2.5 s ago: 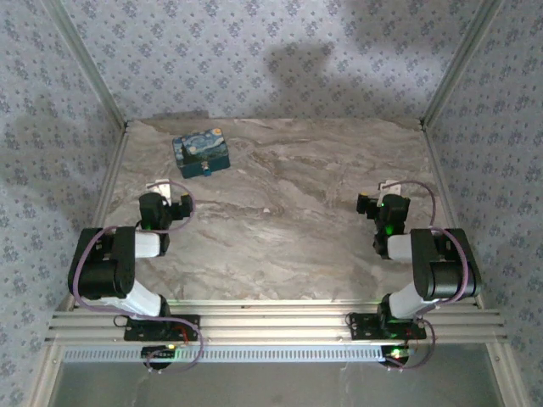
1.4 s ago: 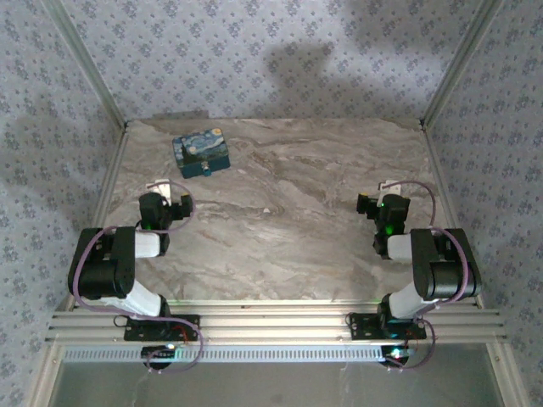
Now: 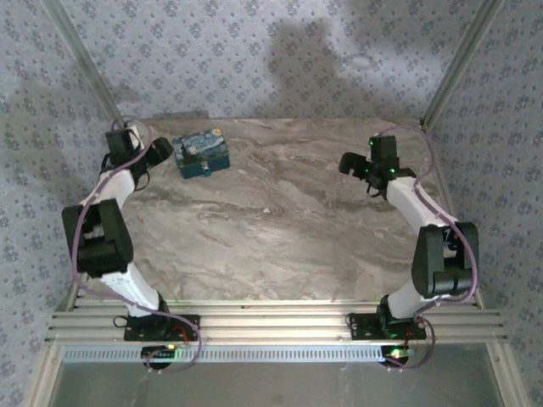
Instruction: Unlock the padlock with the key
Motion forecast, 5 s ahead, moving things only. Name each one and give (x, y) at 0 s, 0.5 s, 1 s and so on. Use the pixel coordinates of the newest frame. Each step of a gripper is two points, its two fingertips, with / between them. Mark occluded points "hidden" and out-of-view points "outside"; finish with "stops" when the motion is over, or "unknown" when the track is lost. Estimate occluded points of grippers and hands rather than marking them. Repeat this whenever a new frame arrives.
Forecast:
blue Starry Night box: (201, 153) (215, 151) (241, 168) (255, 179) (258, 183) (261, 179) (264, 171) stops
small teal padlock: (206, 172) (223, 169) (249, 187) (261, 199) (264, 204) (265, 200) (265, 192) stops
robot's left gripper: (152, 157)/(168, 146) (187, 156)/(196, 149) (216, 175)/(225, 171) (228, 189)/(240, 188) (227, 189)/(238, 184) (240, 182)/(247, 177) (238, 175)/(247, 169) (226, 171)/(236, 166) (227, 186)/(239, 181) stops
robot's right gripper: (347, 163)/(374, 171) (331, 157)/(357, 167) (316, 165)/(343, 173) (306, 173)/(331, 181) (283, 174)/(301, 180) (282, 174)/(292, 178) (277, 167)/(292, 172) (341, 155)/(358, 162) (362, 157)/(373, 161) (368, 163)/(379, 168) (367, 165)/(374, 168)

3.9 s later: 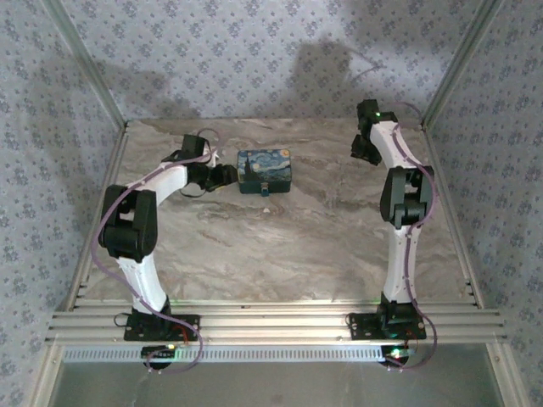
small silver key: (367, 170) (367, 170) (367, 170) hidden hidden hidden (263, 180) (262, 181) stops
robot's left gripper: (226, 184)/(237, 179) (229, 186)/(240, 182) (231, 187)/(242, 183) (232, 188)/(243, 184) (227, 196)/(239, 192) (217, 184)/(226, 180) (242, 181)/(250, 177) (250, 183)/(257, 178) (254, 183)/(261, 177) (260, 179)/(260, 179) (260, 175)/(260, 175)
robot's right gripper: (361, 158)/(371, 162) (367, 162)/(379, 167) (366, 165)/(375, 168) (368, 172)/(369, 172) (331, 176)/(331, 176) (285, 181)/(285, 181) (262, 190)/(262, 190) (264, 190)/(264, 190) (264, 192)/(264, 192) (264, 191)/(264, 191) (270, 197)/(283, 185)

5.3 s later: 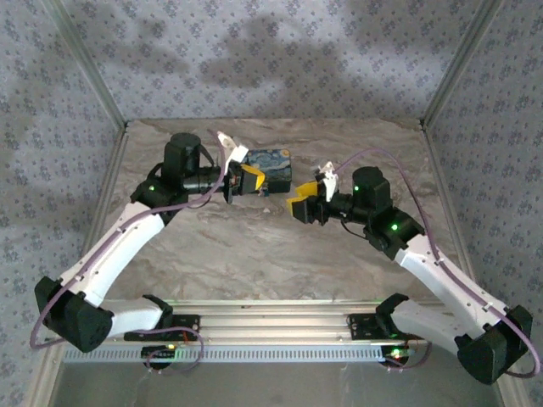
robot's left gripper: (263, 177)/(263, 177) (273, 182)/(273, 183) (272, 187)/(272, 187) (270, 186)/(270, 187) (262, 175)/(266, 180) (262, 175)/(265, 181) (264, 181)/(264, 182) (261, 182)/(261, 182) (263, 185)/(263, 185) (262, 185)/(262, 185) (245, 173)/(250, 175)
robot's right gripper: (287, 202)/(296, 192) (275, 200)/(279, 195) (265, 201)/(267, 197) (262, 198)/(262, 198) (263, 193)/(263, 193) (262, 190)/(262, 190) (258, 192)/(258, 192) (264, 195)/(267, 191) (261, 196)/(263, 192) (258, 195)/(258, 195) (262, 191)/(262, 191)

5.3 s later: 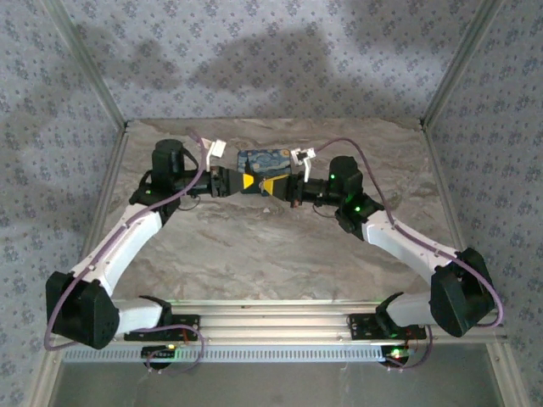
small silver key: (261, 183) (260, 187) (260, 187) (260, 185) (259, 185) (258, 187) (260, 193) (261, 193) (238, 187) hidden hidden
robot's left gripper: (248, 178)/(252, 180) (258, 181)/(261, 183) (259, 182)/(261, 183) (260, 182)/(260, 182) (258, 185)/(258, 185) (257, 190)/(257, 190) (258, 195)/(258, 195) (259, 195)/(259, 195) (233, 187)/(235, 187) (202, 208)/(215, 207) (191, 218)/(204, 215)
robot's right gripper: (265, 184)/(265, 184) (262, 186)/(262, 186) (261, 185)/(261, 185) (262, 185)/(262, 185) (266, 187)/(271, 185) (271, 187)/(278, 182) (260, 189)/(264, 187) (260, 187)/(260, 187) (275, 186)/(275, 186) (266, 195)/(266, 195) (257, 196)/(257, 196)

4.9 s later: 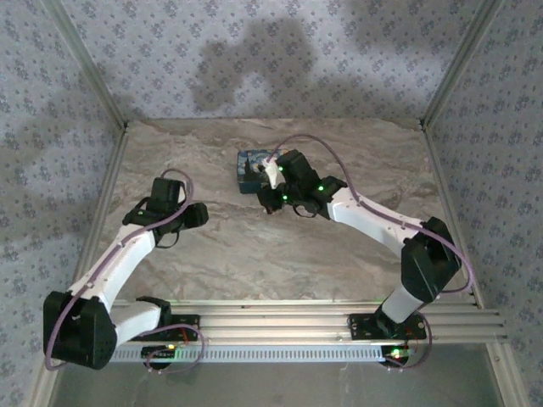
robot's left gripper: (187, 217)/(203, 213) (209, 227)/(220, 225) (216, 222)/(224, 222) (216, 225)/(222, 225) (220, 230)/(221, 230) (204, 221)/(214, 220) (206, 231)/(212, 228) (211, 235)/(216, 231) (217, 231)/(217, 231) (226, 219)/(226, 219) (245, 205)/(245, 205)
robot's right gripper: (259, 196)/(259, 196) (260, 202)/(263, 201) (275, 205)/(279, 204) (272, 204)/(276, 203) (271, 202)/(275, 202) (275, 204)/(279, 204) (266, 212)/(271, 211) (266, 214)/(271, 213) (273, 216)/(278, 215) (295, 205)/(299, 206) (299, 193)/(304, 194)

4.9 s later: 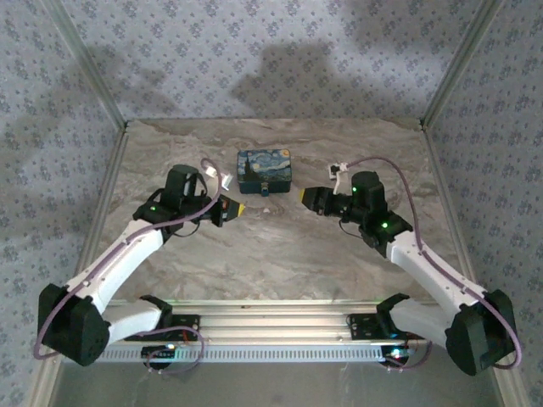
small silver key: (244, 209) (255, 206) (258, 203) (257, 201) (258, 202) (260, 201) (264, 197) (264, 196) (264, 198) (263, 199) (259, 198)
robot's left gripper: (242, 207)/(242, 207) (254, 199)/(254, 200) (256, 200)/(256, 200) (255, 199)/(255, 199) (255, 199)/(255, 199) (254, 200)/(256, 203) (254, 194)/(260, 198) (261, 191)/(265, 195) (267, 195)/(268, 197) (263, 196)/(263, 197) (255, 197)/(255, 197)
robot's right gripper: (300, 194)/(305, 194) (288, 189)/(295, 190) (264, 185)/(273, 191) (259, 188)/(265, 193) (256, 191)/(257, 192) (257, 188)/(257, 188) (263, 184)/(263, 184) (264, 181)/(264, 181) (264, 179)/(264, 179) (262, 180)/(268, 178) (269, 175)/(277, 180)

